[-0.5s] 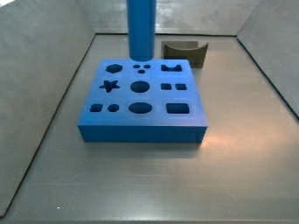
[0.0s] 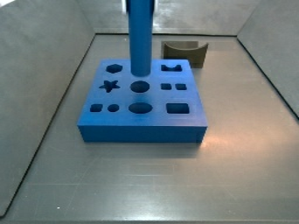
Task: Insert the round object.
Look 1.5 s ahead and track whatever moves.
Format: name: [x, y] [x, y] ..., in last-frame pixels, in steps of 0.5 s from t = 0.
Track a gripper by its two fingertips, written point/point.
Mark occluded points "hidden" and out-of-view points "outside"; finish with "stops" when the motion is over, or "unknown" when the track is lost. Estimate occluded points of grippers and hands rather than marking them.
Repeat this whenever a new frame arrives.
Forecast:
blue cylindrical peg: [141, 32] [140, 45] [139, 56] [138, 64]
robot gripper: [125, 13]/[155, 13] [125, 29]/[154, 30] [124, 40]/[152, 41] [124, 49]/[151, 50]

